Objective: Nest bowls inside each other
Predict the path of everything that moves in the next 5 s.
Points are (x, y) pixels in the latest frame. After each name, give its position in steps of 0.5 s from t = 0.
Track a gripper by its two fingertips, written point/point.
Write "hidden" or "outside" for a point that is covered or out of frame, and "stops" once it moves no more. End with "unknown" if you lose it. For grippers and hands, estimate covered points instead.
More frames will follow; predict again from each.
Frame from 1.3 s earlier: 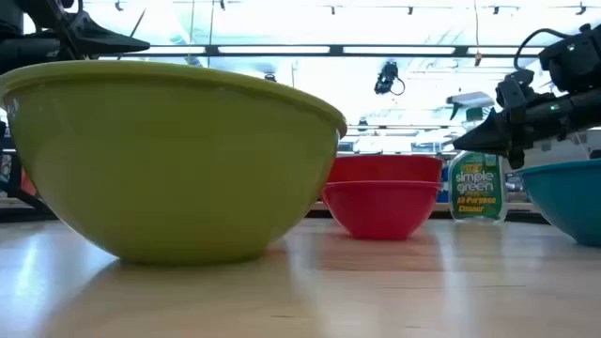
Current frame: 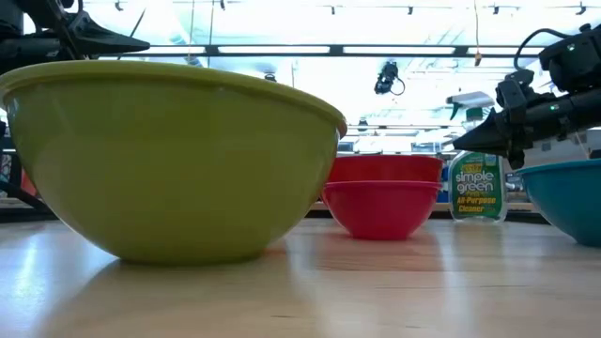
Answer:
robot's left gripper: (157, 74)/(148, 48) (160, 77)/(157, 53) (156, 75)/(156, 53) (150, 58)/(147, 33) (144, 22)/outside (126, 13)/outside (126, 13)/outside (144, 43)/(148, 21) (152, 62)/(159, 44) (151, 69)/(161, 54) (152, 69)/(161, 54)
robot's right gripper: (453, 146)/(454, 147) (453, 146)/(454, 147) (453, 146)/(454, 147) (450, 89)/(450, 91) (458, 21)/(458, 23) outside/(374, 1) (283, 59)/(283, 59) (246, 98)/(247, 100) (285, 130)/(292, 135) (288, 149)/(314, 163) (272, 161)/(291, 175)

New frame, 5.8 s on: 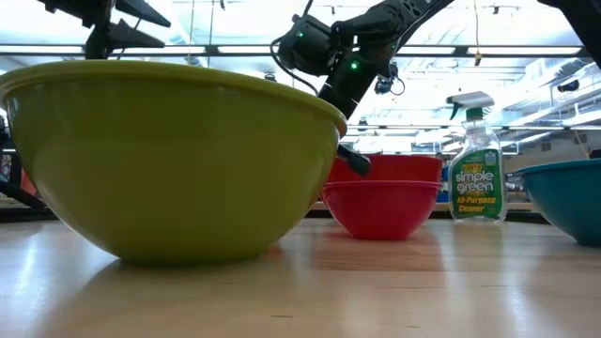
orange bowl: hidden (236, 110) (341, 112) (369, 152) hidden hidden hidden hidden hidden hidden hidden
large red bowl: (377, 188) (377, 188) (377, 188) (376, 188) (371, 188) (366, 188) stops
robot's left gripper: (165, 45)/(171, 26) (168, 35)/(173, 15) (175, 32)/(180, 14) (187, 42)/(193, 24) (187, 42)/(194, 25) (186, 46)/(192, 30) (181, 57)/(188, 41) (183, 72)/(184, 52) (180, 87)/(180, 65) (181, 85)/(183, 61) (175, 79)/(179, 51)
robot's right gripper: (285, 181)/(286, 182) (291, 124)/(293, 125) (402, 100)/(404, 100) (408, 154)/(410, 155) (408, 172)/(416, 174) (404, 147)/(420, 153) (405, 102)/(420, 113) (343, 71)/(357, 91) (282, 56)/(303, 78) (278, 59)/(303, 80) (279, 136)/(302, 149)

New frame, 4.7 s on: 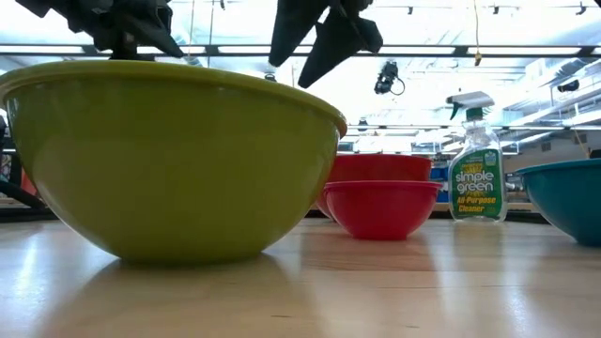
green bowl: (173, 160) (173, 160) (209, 161) (195, 110) (251, 113) (325, 130) hidden hidden hidden hidden hidden
robot's left gripper: (177, 82)/(181, 56) (174, 78)/(178, 49) (174, 79)/(178, 50) (173, 46)/(172, 13) outside (180, 2)/outside (180, 5)/outside (179, 6)/outside (179, 11)/outside (180, 29)/(177, 1) (186, 40)/(185, 11)
robot's right gripper: (277, 69)/(304, 90) (286, 161)/(307, 170) (293, 183)/(299, 185) (263, 146)/(265, 148) (283, 114)/(285, 115) (363, 115)/(365, 115) (385, 159)/(387, 159) (387, 170)/(397, 170) (394, 150)/(417, 151) (380, 98)/(403, 108) (406, 84)/(428, 98)

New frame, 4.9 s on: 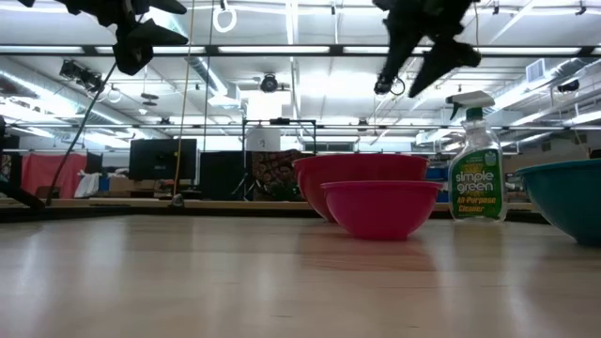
teal bowl: (595, 201) (595, 201) (595, 201) (592, 202) (565, 182) (477, 126) (372, 94) (332, 120) hidden hidden hidden
robot's left gripper: (186, 41)/(185, 13) (186, 40)/(185, 12) (187, 45)/(187, 17) (188, 48)/(188, 20) (188, 48)/(188, 20) (190, 54)/(194, 29) (207, 90)/(214, 72) (219, 95)/(226, 79) (216, 100)/(223, 84) stops
robot's right gripper: (387, 84)/(411, 98) (547, 126)/(548, 133) outside outside (581, 196)/(580, 197) (481, 140)/(481, 141) (383, 102)/(383, 103) (355, 128)/(356, 128) (379, 170)/(381, 170) (378, 169)/(385, 169) (367, 137)/(382, 139)

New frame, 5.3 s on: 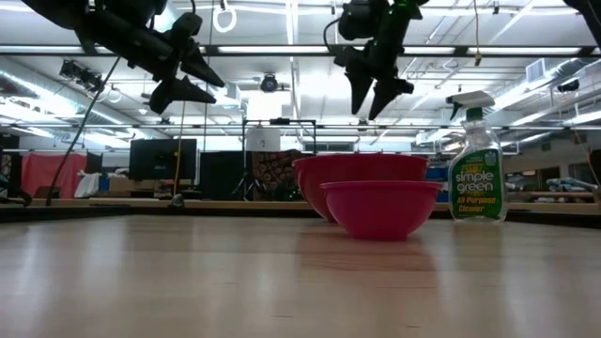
robot's right gripper: (355, 114)/(371, 120) (377, 156)/(393, 157) (376, 162)/(392, 164) (395, 156)/(407, 153) (388, 153)/(400, 151) (392, 159)/(403, 157) (380, 161)/(390, 162) (370, 173)/(380, 176) (385, 169)/(395, 168) (389, 179)/(399, 178) (384, 173)/(394, 173)

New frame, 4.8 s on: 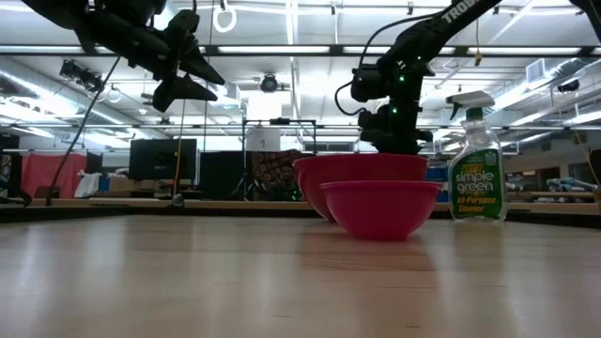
small pink bowl: (381, 209) (381, 209) (381, 209) (384, 209) (386, 209) (371, 191) (338, 157) (321, 132) hidden hidden hidden
robot's left gripper: (216, 97)/(223, 83) (216, 98)/(223, 83) (208, 108)/(215, 91) stops
robot's right gripper: (388, 180)/(397, 178) (378, 167)/(388, 169) (334, 120)/(341, 132) (373, 152)/(375, 161) (394, 206)/(393, 207) (394, 206)/(394, 207) (340, 154)/(340, 155) (317, 122)/(318, 123) (384, 156)/(386, 156) (374, 172)/(378, 173) (373, 149)/(383, 150)

